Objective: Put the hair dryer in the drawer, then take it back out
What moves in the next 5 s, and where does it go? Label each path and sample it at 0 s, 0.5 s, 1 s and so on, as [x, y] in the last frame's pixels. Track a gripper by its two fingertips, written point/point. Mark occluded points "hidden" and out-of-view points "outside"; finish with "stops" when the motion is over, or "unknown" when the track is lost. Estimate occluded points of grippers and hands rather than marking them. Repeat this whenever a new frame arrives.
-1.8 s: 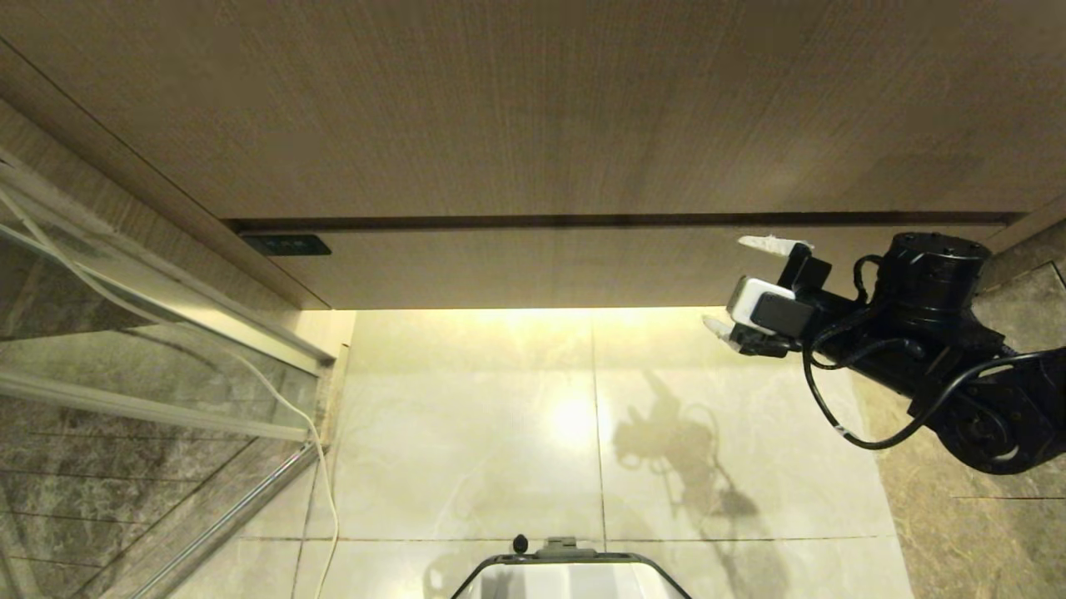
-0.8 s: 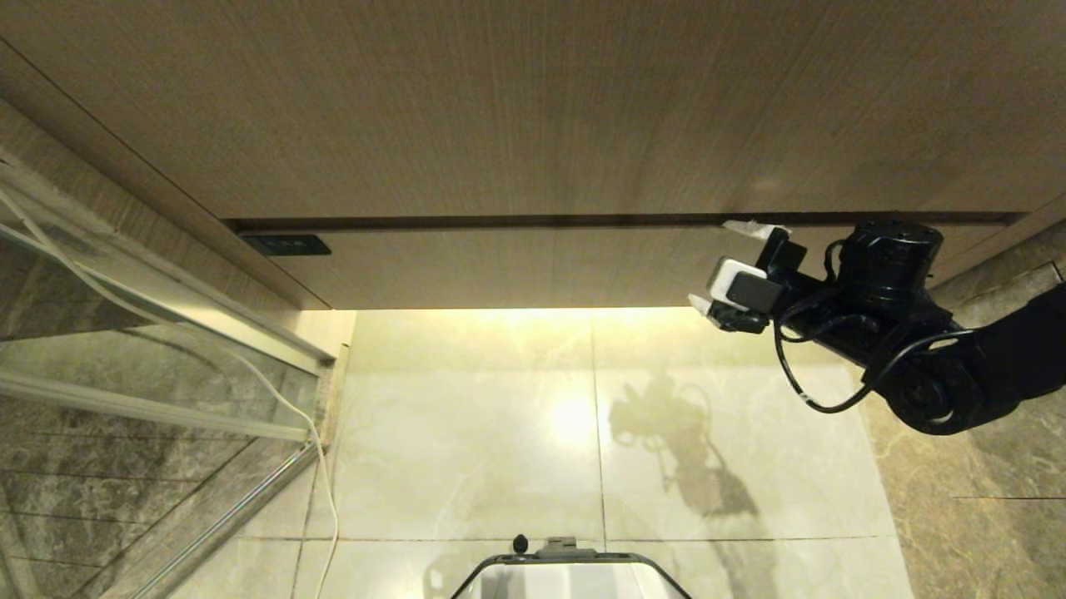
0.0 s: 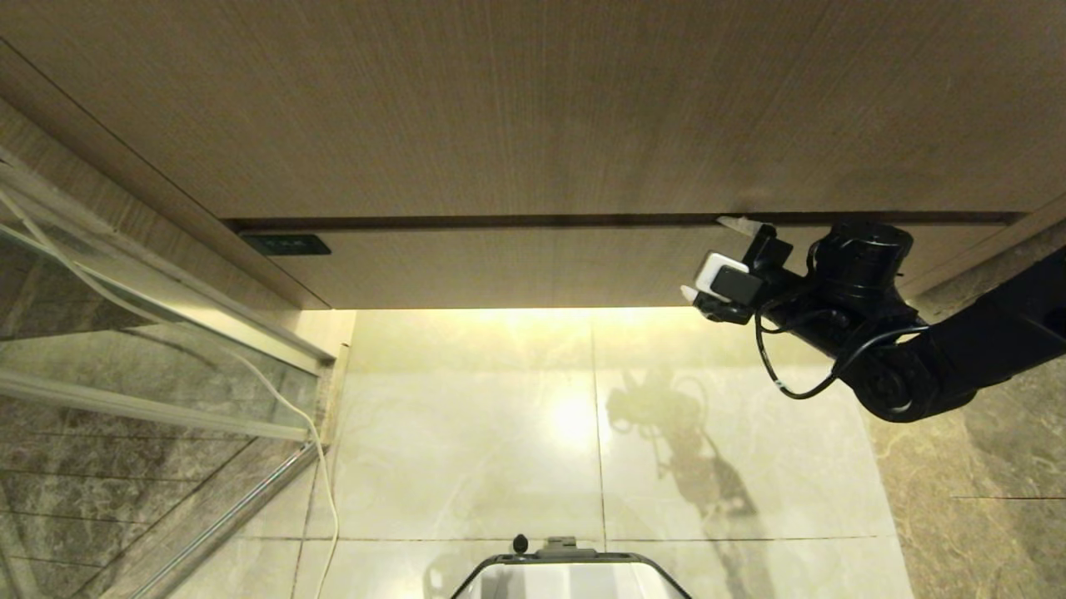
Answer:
wooden drawer: [620, 266] [620, 266] [620, 269] [620, 275] [620, 293] [620, 305] [620, 313] [620, 325] [620, 341] [620, 356] [620, 371]
white hair dryer with cord: hidden hidden hidden hidden [813, 233] [817, 236] [823, 242] [827, 255] [831, 272] [835, 289] [840, 303]
robot's right gripper: [682, 294]/[717, 225] [679, 298]/[716, 233] [694, 315]/[732, 253] [703, 326]/[740, 262] [711, 344]/[746, 279] [721, 354]/[759, 287] [805, 406]/[845, 324] [986, 426]/outside outside outside outside

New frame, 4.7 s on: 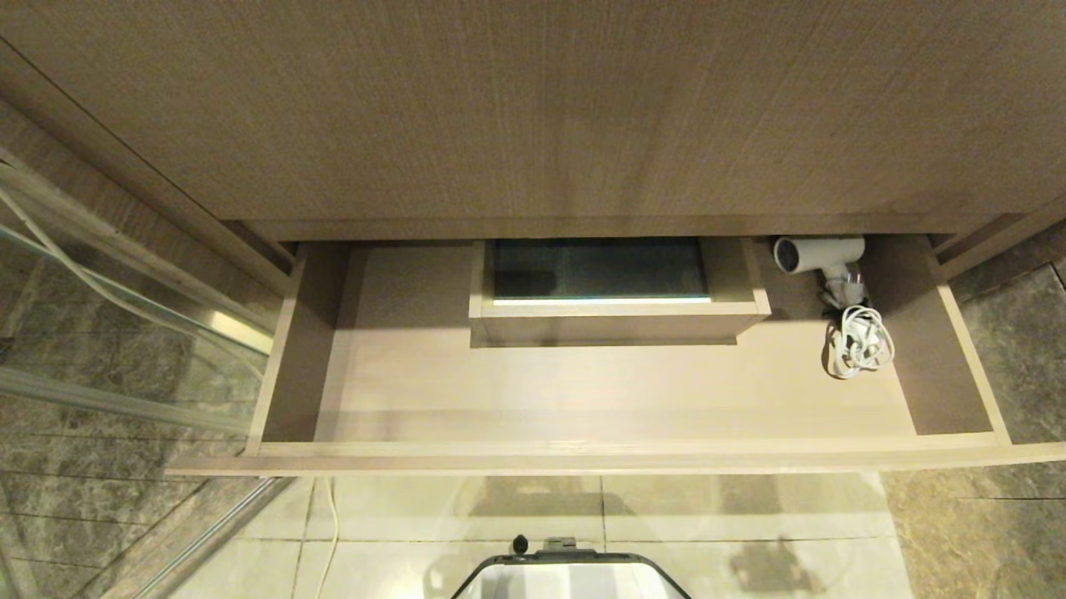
wooden drawer: [620, 361] [620, 375] [620, 389] [620, 403] stops
white hair dryer with cord: [836, 295] [841, 307] [846, 319] [851, 331] [851, 331] [851, 331] [851, 331] [851, 331] [851, 331] [852, 333] [861, 336]
robot's right gripper: outside outside outside [994, 377]/[1060, 358] [888, 340]/[964, 323] [855, 331]/[927, 316] [846, 340]/[912, 328] [840, 350]/[904, 339] [830, 359]/[892, 349] [841, 362]/[870, 354] [855, 355]/[885, 348]

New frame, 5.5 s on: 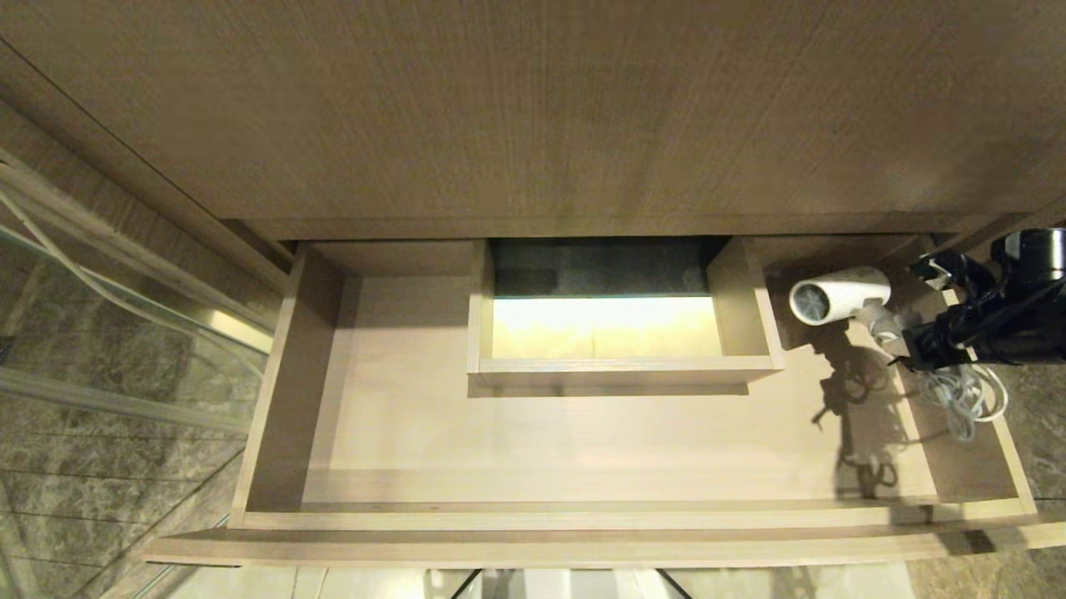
wooden drawer: [620, 403] [620, 403] [620, 403] [620, 403] [620, 403] [618, 403] [615, 405] [612, 411] [608, 420] stops
white hair dryer with cord: [888, 336] [930, 336] [969, 342] [1003, 355] [1036, 369] [1052, 377] stops
robot's right gripper: [887, 352]/[918, 343] [933, 364]/[971, 353] [1004, 389]/[1051, 375] outside outside outside outside outside stops

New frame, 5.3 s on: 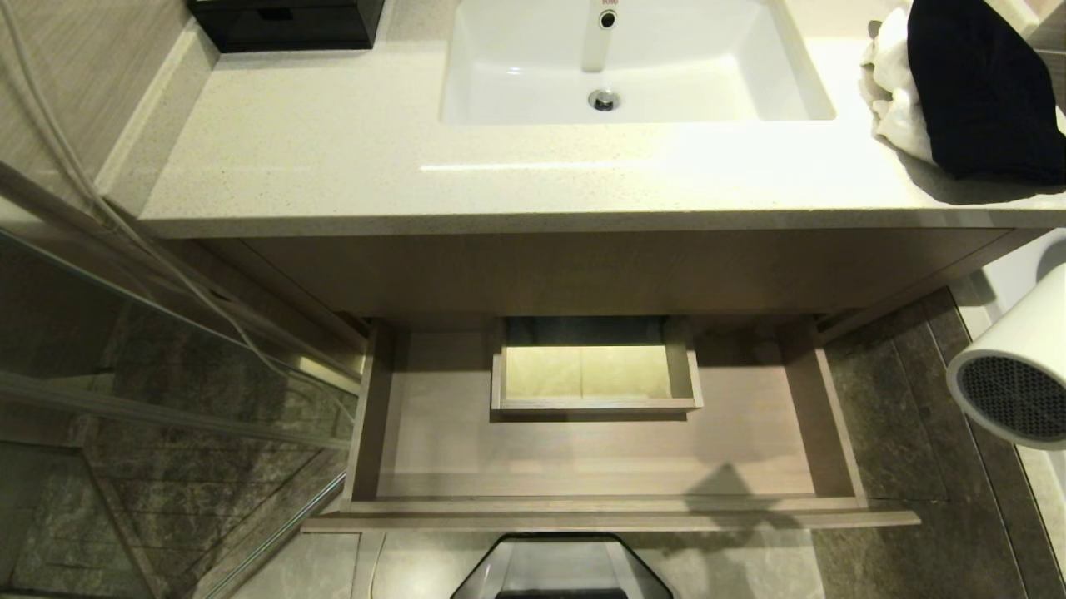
wooden drawer: [605, 426] [619, 429] [641, 438] [663, 446] [663, 446] [697, 460] [736, 478] [736, 478] [736, 478] [738, 485] [745, 509]
white hair dryer with cord: [1056, 379] [1059, 373] [1059, 376] [1057, 380] [1048, 377] [1045, 376] [1039, 381] [1031, 384] [1027, 348] [1026, 343] [1025, 338]

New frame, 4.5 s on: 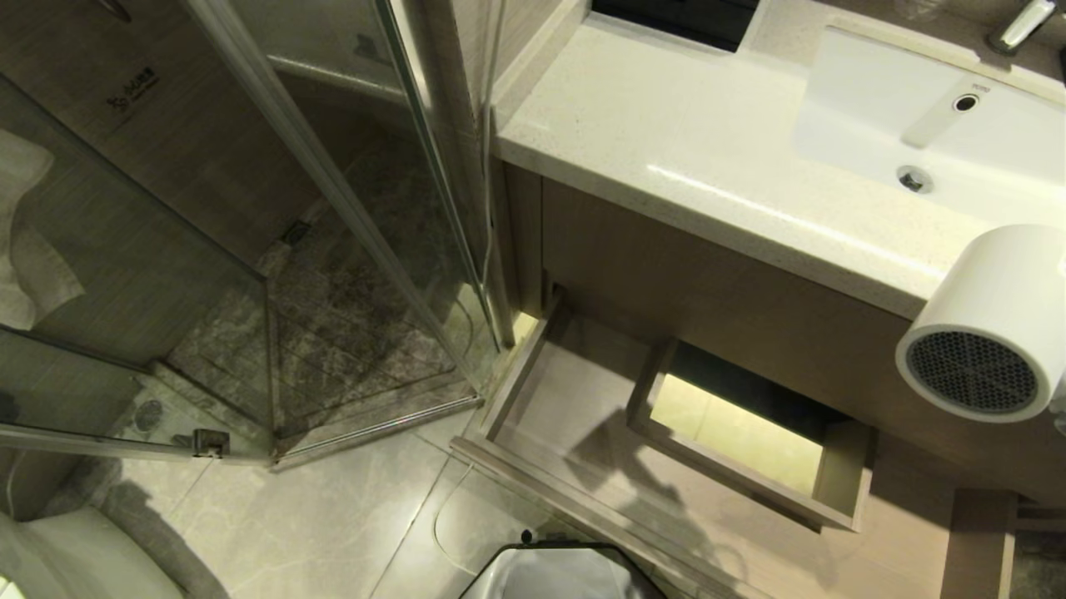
wooden drawer: [738, 486] [746, 511] [753, 536] [753, 536] [753, 536] [753, 536] [753, 536] [753, 536] [753, 536] [746, 515] [740, 487]
white hair dryer with cord: [1026, 343] [1024, 338] [1018, 327] [980, 257] [824, 229] [750, 225] [741, 226] [741, 226] [741, 226] [728, 187] [710, 134]
robot's right gripper: outside outside outside [1047, 321]/outside [843, 248]/[874, 216] [753, 265]/[788, 226] [748, 261]/[804, 206] [840, 284]/[910, 224] [1026, 314]/[1033, 310] outside outside

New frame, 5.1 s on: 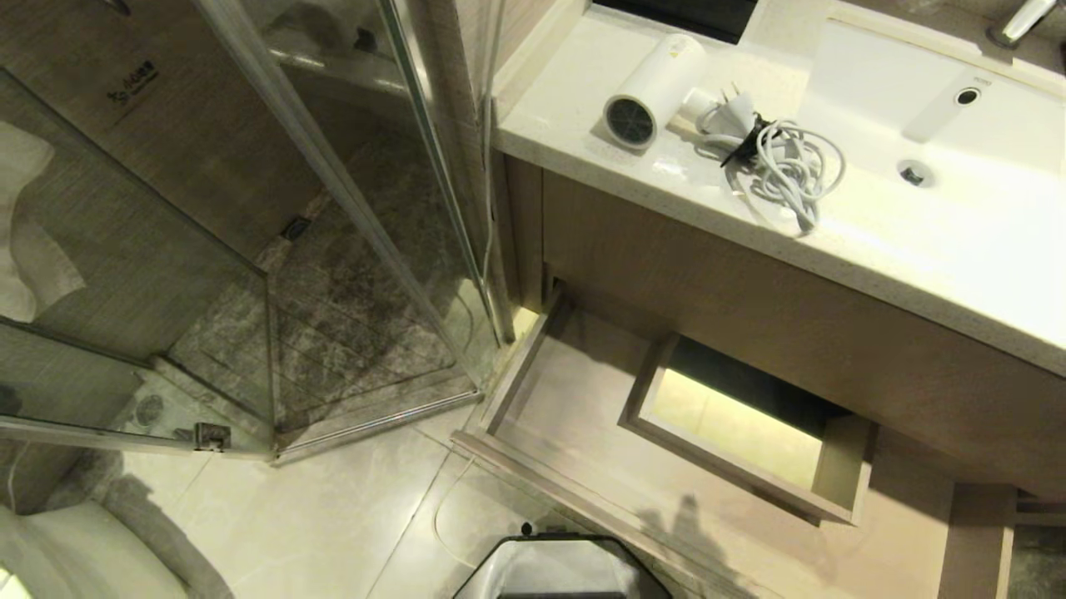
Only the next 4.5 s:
wooden drawer: [738, 479] [734, 445] [731, 414] [734, 404] [742, 400] [754, 395] [765, 408] [772, 422] [780, 438] [779, 448]
white hair dryer with cord: [705, 120] [691, 82] [680, 46] [686, 19] [696, 2] hidden hidden hidden hidden hidden

